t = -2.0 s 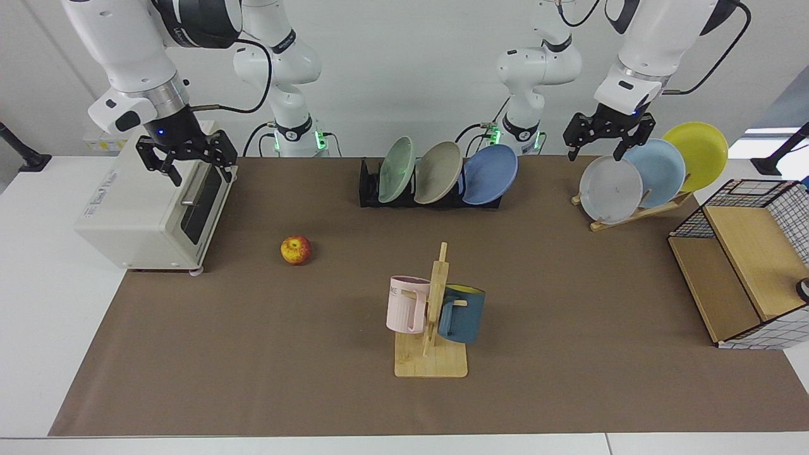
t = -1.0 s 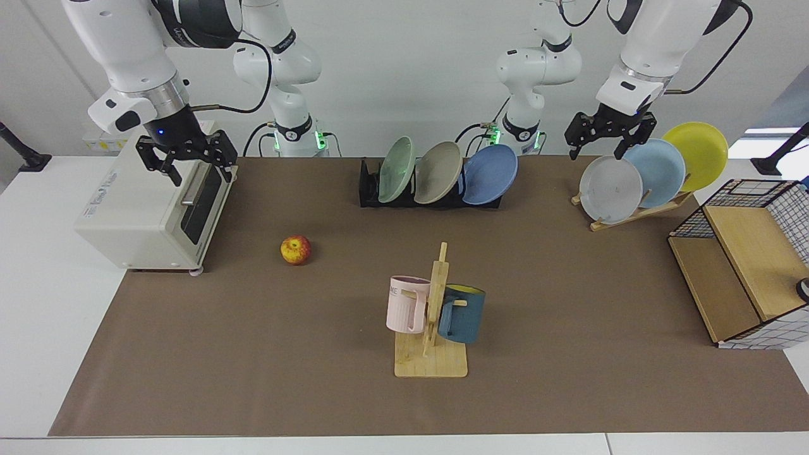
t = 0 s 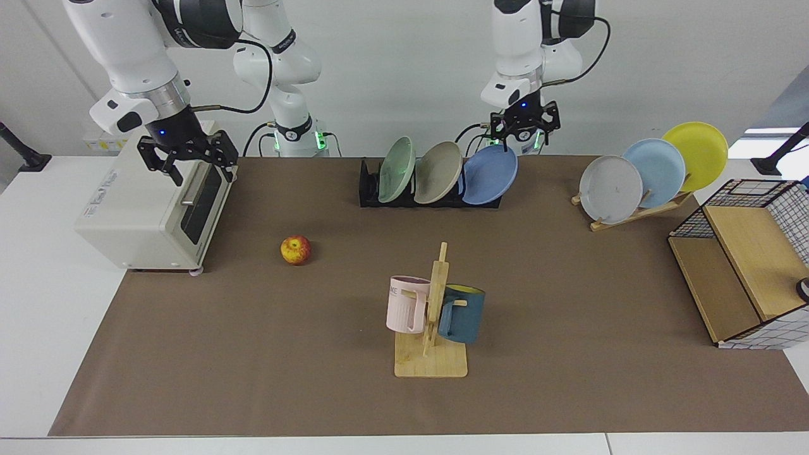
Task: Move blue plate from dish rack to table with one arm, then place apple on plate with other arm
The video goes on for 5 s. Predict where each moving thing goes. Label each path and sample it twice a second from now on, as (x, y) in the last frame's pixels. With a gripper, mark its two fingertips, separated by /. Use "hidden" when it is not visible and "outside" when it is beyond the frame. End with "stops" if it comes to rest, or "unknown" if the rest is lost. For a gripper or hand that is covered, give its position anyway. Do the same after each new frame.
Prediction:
blue plate: (488, 174) (488, 174) (488, 174) (488, 174) (487, 174) (489, 171) (505, 173) (473, 202) (425, 231) (420, 240) (422, 242)
red-yellow apple: (296, 249) (296, 249) (296, 249) (296, 249) (296, 250) (297, 250) (286, 237) (264, 197) (251, 181) stops
robot's left gripper: (508, 150)/(545, 144) (499, 162)/(532, 154) (502, 168)/(532, 161) (505, 171)/(525, 167) (512, 168)/(516, 166) (509, 148)/(512, 146) (541, 160)/(544, 159) (497, 206)/(500, 205) (447, 230)/(450, 230) (449, 235)/(451, 235) (451, 238)/(460, 238)
robot's right gripper: (183, 184)/(229, 180) (233, 200)/(275, 199) (262, 225)/(300, 225) (272, 242)/(307, 243) (283, 256)/(316, 256) (288, 259)/(313, 259) (269, 236)/(296, 237) (247, 197)/(279, 196) (240, 192)/(273, 191) stops

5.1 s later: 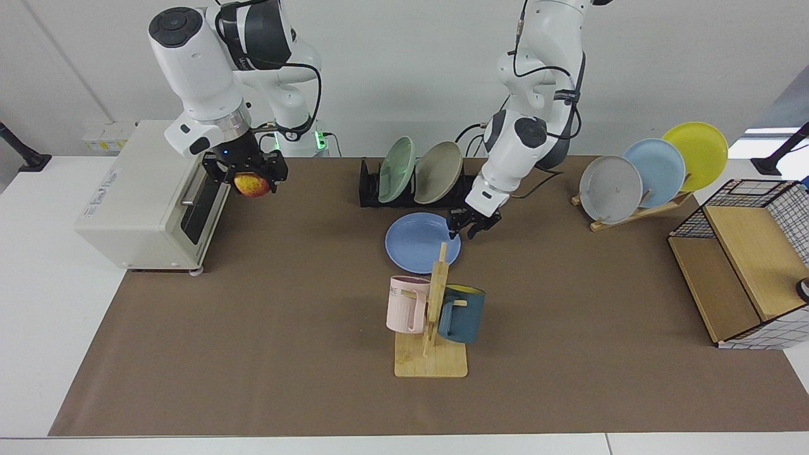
red-yellow apple: (253, 181) (257, 183) (289, 192) (379, 215) (416, 227) (425, 233) stops
robot's left gripper: (451, 238)/(468, 238) (495, 223)/(531, 221) (579, 180)/(622, 180) (587, 172)/(631, 172) (597, 171)/(641, 172) (595, 170)/(639, 171) (601, 174)/(645, 174) (601, 177)/(645, 178) (599, 179)/(642, 180) stops
robot's right gripper: (243, 192)/(275, 192) (248, 195)/(280, 194) (297, 205)/(328, 205) (371, 226)/(399, 228) (412, 234)/(437, 237) (413, 241)/(438, 245) (410, 232)/(444, 236) (330, 212)/(371, 210) (212, 198)/(257, 192) (187, 183)/(233, 179) (181, 186)/(228, 182)

